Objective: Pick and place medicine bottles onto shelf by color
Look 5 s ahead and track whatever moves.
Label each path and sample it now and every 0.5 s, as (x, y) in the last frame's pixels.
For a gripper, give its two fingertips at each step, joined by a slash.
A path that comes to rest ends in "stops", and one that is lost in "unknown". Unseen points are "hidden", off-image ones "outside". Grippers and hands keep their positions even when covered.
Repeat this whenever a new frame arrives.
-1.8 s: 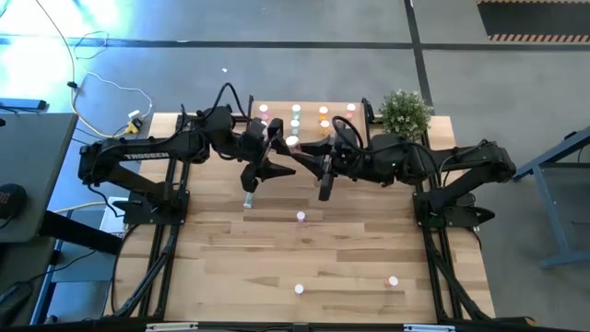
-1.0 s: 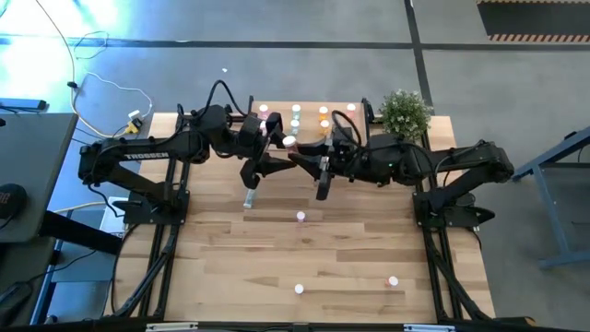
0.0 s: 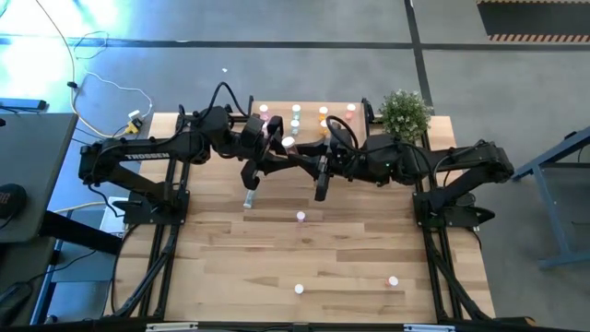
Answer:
red bottle with white cap: (289, 147) (289, 147) (290, 147) (290, 147) (290, 148) (292, 149) (298, 153) (305, 160) (314, 167) stops
robot's left gripper: (303, 154)/(299, 162) (302, 154)/(299, 161) (302, 155)/(300, 162) (302, 156)/(300, 163) (303, 156)/(300, 162) (303, 158)/(301, 165) (304, 156)/(303, 162) (310, 165)/(310, 171) (318, 170)/(318, 176) stops
robot's right gripper: (289, 157)/(291, 151) (289, 157)/(291, 151) (289, 158)/(291, 151) (288, 160)/(293, 148) (292, 157)/(297, 145) (305, 155)/(310, 144) (326, 147)/(330, 136) (333, 137)/(335, 126) (332, 131)/(333, 119) (324, 164)/(322, 152) (315, 167)/(314, 155)

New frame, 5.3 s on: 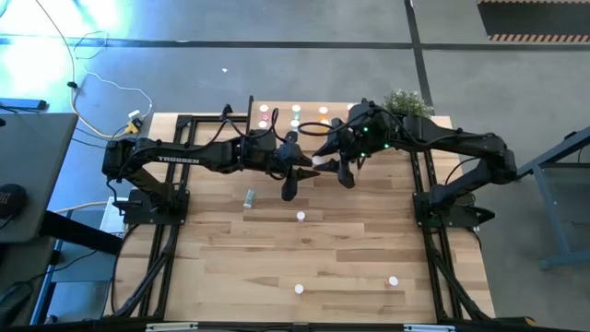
red bottle with white cap: (316, 164) (316, 164) (320, 159) (336, 139) (364, 118) (368, 127) (361, 130) (356, 129) (352, 129) stops
robot's left gripper: (320, 167)/(320, 174) (320, 167)/(320, 174) (320, 165)/(320, 175) (309, 149)/(311, 165) (294, 129)/(297, 145) (290, 123)/(294, 138) stops
robot's right gripper: (314, 168)/(313, 157) (314, 166)/(314, 159) (314, 164)/(314, 157) (326, 143)/(327, 136) (371, 108)/(377, 102) (359, 125)/(364, 122) (345, 127)/(350, 123) (345, 125)/(349, 121) (347, 128)/(351, 124) stops

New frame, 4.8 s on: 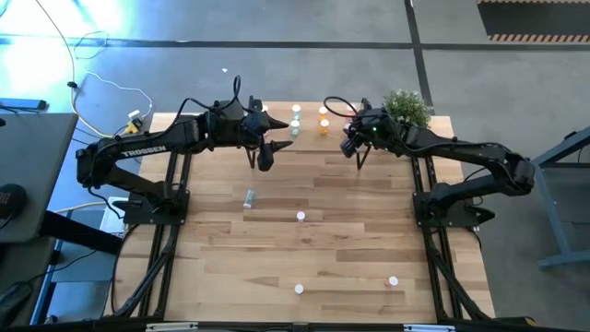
robot's left gripper: (289, 126)/(292, 142) (289, 126)/(292, 142) (289, 126)/(292, 142) (289, 126)/(292, 142) (274, 139)/(278, 153) (263, 165)/(266, 180) (261, 189)/(262, 203) (260, 200)/(259, 215) stops
robot's right gripper: (344, 130)/(349, 126) (345, 130)/(351, 125) (344, 131)/(352, 125) (344, 122)/(352, 116) (345, 132)/(352, 126) (341, 166)/(346, 159) (342, 185)/(348, 179) (341, 214)/(349, 206) (336, 226)/(345, 217) (323, 229)/(330, 220) (314, 227)/(319, 217)

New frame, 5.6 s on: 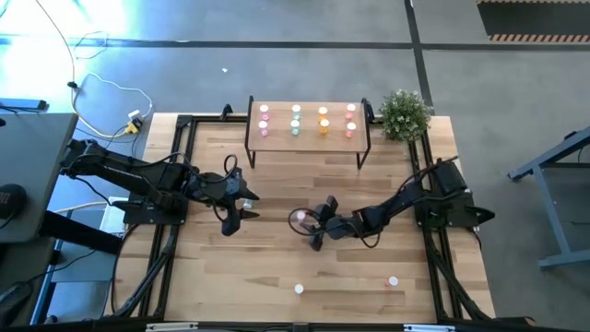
pink bottle with white cap: (301, 217) (301, 217) (301, 217) (287, 221) (274, 224) (272, 223) stops
robot's left gripper: (259, 200)/(259, 215) (259, 200)/(259, 215) (259, 200)/(259, 215) (258, 206)/(258, 220) (257, 209)/(256, 222) (265, 212)/(263, 225) (273, 212)/(271, 226) (275, 211)/(274, 225) (276, 214)/(274, 227) stops
robot's right gripper: (300, 223)/(305, 213) (297, 222)/(302, 212) (298, 221)/(300, 217) (285, 230)/(287, 226) (274, 231)/(275, 225) (274, 231)/(275, 226) (278, 228)/(278, 224) (276, 229)/(277, 225) stops

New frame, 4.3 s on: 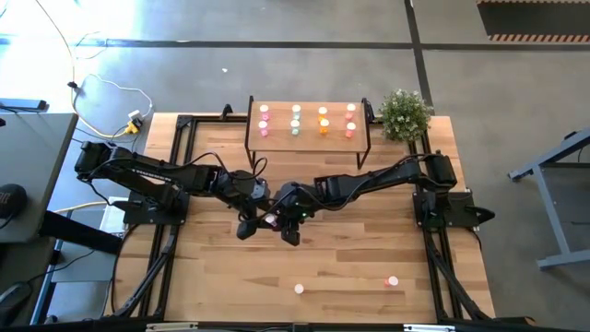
pink bottle with white cap: (271, 219) (271, 219) (271, 219) (270, 217) (267, 207) (263, 177) (260, 146) (260, 144) (261, 142) hidden hidden
robot's left gripper: (276, 215)/(274, 228) (275, 218)/(274, 225) (275, 218)/(274, 225) (272, 217)/(271, 224) (270, 202)/(269, 208) (265, 173)/(265, 180) (261, 139)/(263, 146) (260, 133)/(263, 140) stops
robot's right gripper: (273, 228)/(274, 224) (273, 227)/(274, 223) (273, 225)/(274, 221) (274, 223)/(276, 214) (276, 210)/(279, 201) (281, 191)/(284, 182) (285, 173)/(288, 164) (288, 164)/(291, 156) stops

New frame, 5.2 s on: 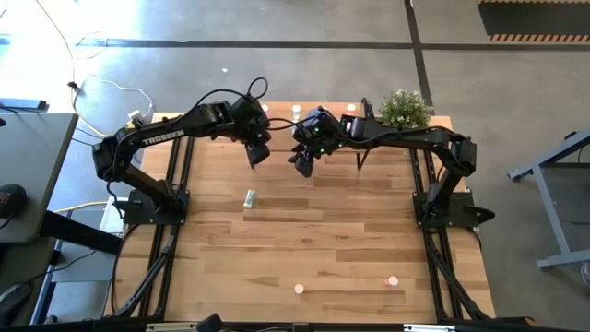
robot's left gripper: (263, 134)/(266, 142) (262, 131)/(267, 142) (262, 131)/(268, 144) (262, 130)/(268, 142) (264, 124)/(269, 138) (255, 154)/(255, 169) (254, 178)/(250, 194) (255, 181)/(251, 197) (256, 176)/(253, 192) (255, 176)/(254, 191) (255, 173)/(255, 187)
robot's right gripper: (289, 161)/(292, 152) (289, 161)/(293, 152) (289, 161)/(293, 152) (289, 161)/(293, 153) (298, 169)/(302, 160) (310, 187)/(317, 180) (337, 224)/(346, 217) (367, 255)/(375, 246) (391, 273)/(399, 263) (395, 283)/(403, 274) (390, 283)/(398, 274)

